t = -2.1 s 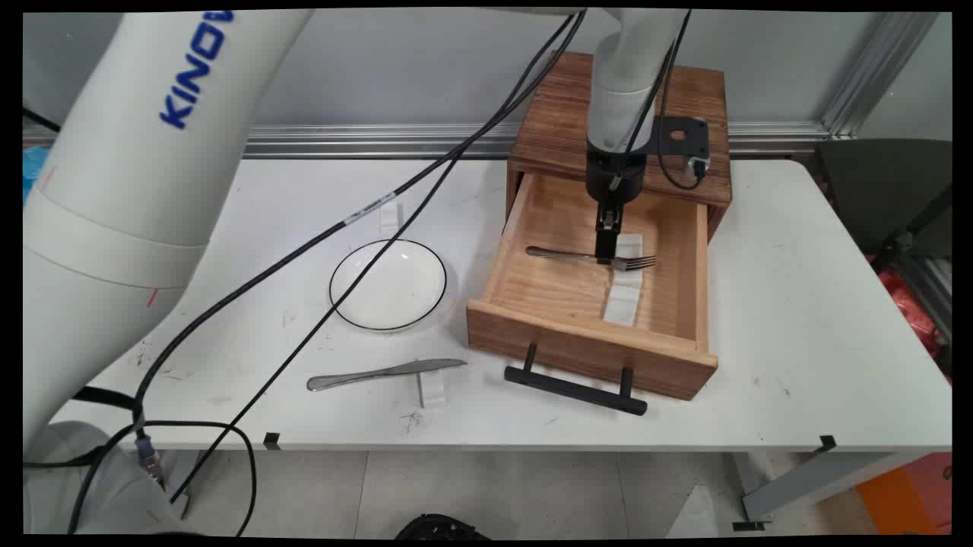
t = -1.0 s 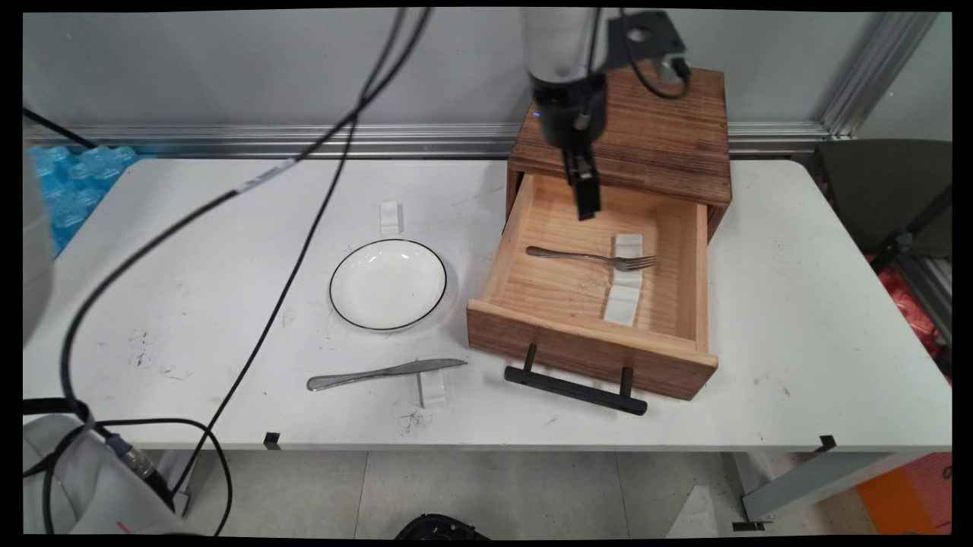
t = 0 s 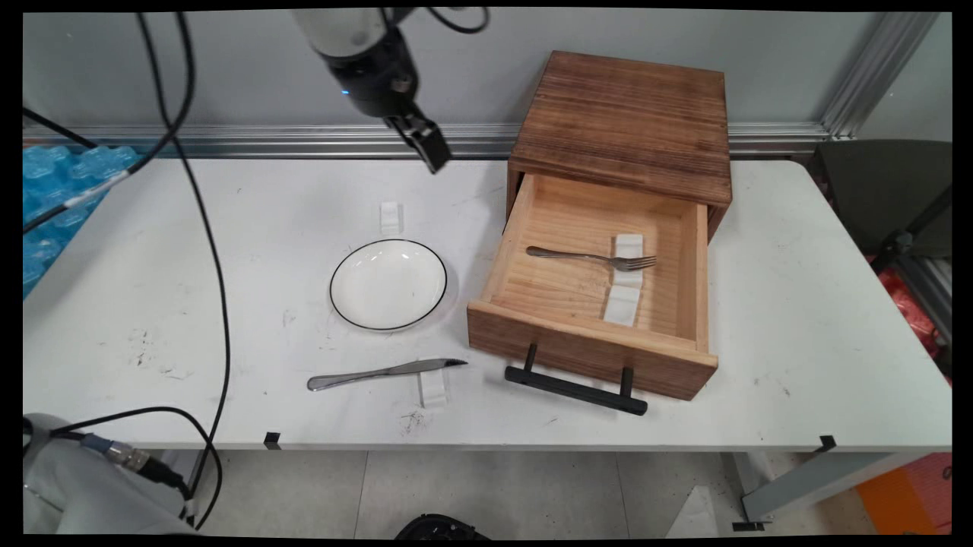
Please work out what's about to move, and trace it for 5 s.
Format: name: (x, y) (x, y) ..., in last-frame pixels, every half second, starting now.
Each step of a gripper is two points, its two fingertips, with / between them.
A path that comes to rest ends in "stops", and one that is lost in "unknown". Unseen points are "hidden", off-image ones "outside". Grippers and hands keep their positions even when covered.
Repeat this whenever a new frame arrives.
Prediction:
black robot gripper: (435, 172)/(447, 158) (382, 165)/(394, 152) (367, 225)/(377, 210) (352, 288)/(360, 273) (338, 351)/(344, 336) (344, 381)/(346, 362) (349, 398)/(350, 376) (351, 400)/(350, 378) (350, 395)/(349, 376) (346, 390)/(345, 379) (333, 386)/(331, 375)

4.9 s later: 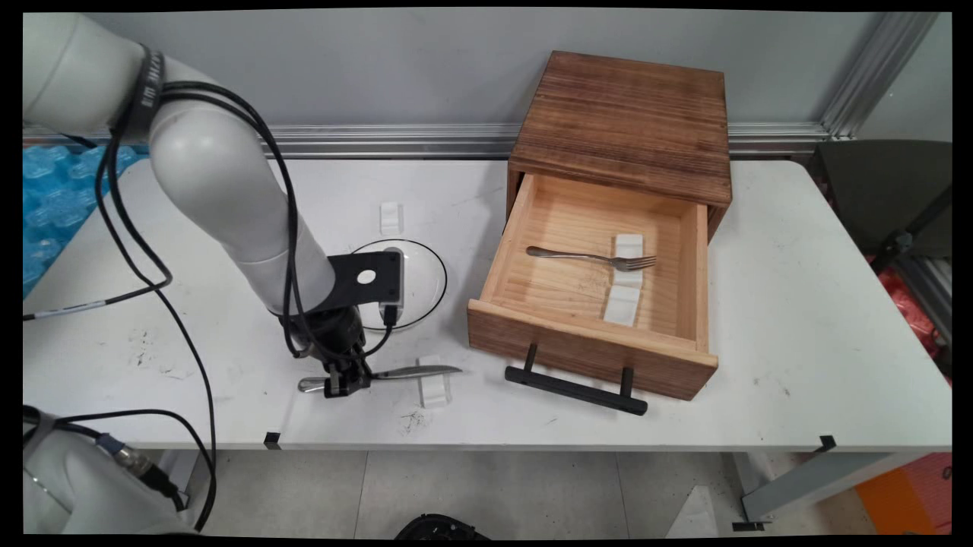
silver table knife: (380, 377) (357, 355) (366, 298) (450, 220) (502, 229) (551, 244) (601, 260) (608, 276) (614, 289) (613, 294) (605, 298)
black robot gripper: (341, 391)/(339, 380) (311, 372)/(311, 360) (313, 316)/(315, 304) (404, 235)/(406, 226) (462, 239)/(463, 230) (517, 248)/(518, 241) (572, 258)/(573, 252) (579, 274)/(581, 266) (583, 287)/(585, 279) (584, 292)/(585, 285) (577, 295)/(578, 287)

